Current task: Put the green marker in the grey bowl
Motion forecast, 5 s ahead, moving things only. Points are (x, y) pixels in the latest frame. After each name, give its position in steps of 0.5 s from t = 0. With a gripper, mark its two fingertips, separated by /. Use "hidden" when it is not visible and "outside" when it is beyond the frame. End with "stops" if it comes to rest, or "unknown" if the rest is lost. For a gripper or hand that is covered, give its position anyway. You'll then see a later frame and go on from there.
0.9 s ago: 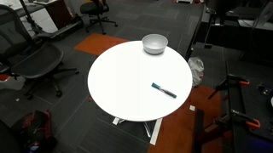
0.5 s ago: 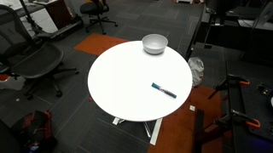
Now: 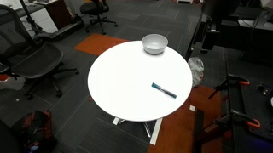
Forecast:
green marker: (164, 91) (164, 91) (164, 91) (164, 91) (164, 91) (164, 91) (164, 91) (164, 91) (164, 91) (164, 91) (160, 82)
gripper: (206, 33)/(203, 52) (197, 51)/(191, 68) (186, 61)/(177, 76) (171, 65)/(161, 78) (165, 74)/(156, 86) (165, 76)/(155, 88) (166, 78)/(157, 90) (167, 81)/(158, 93) (166, 86)/(160, 94) (162, 89)/(160, 91) (157, 85)/(155, 87)

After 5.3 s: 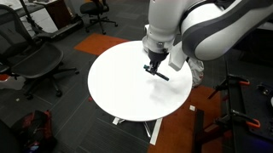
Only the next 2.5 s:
green marker: (156, 73) (159, 54) (162, 36) (161, 29) (157, 34) (153, 46)
gripper: (154, 71)/(153, 74) (157, 48)/(156, 51) (160, 33)/(158, 35) (160, 26)/(158, 28) (157, 32)/(155, 34) (156, 31)/(152, 35)

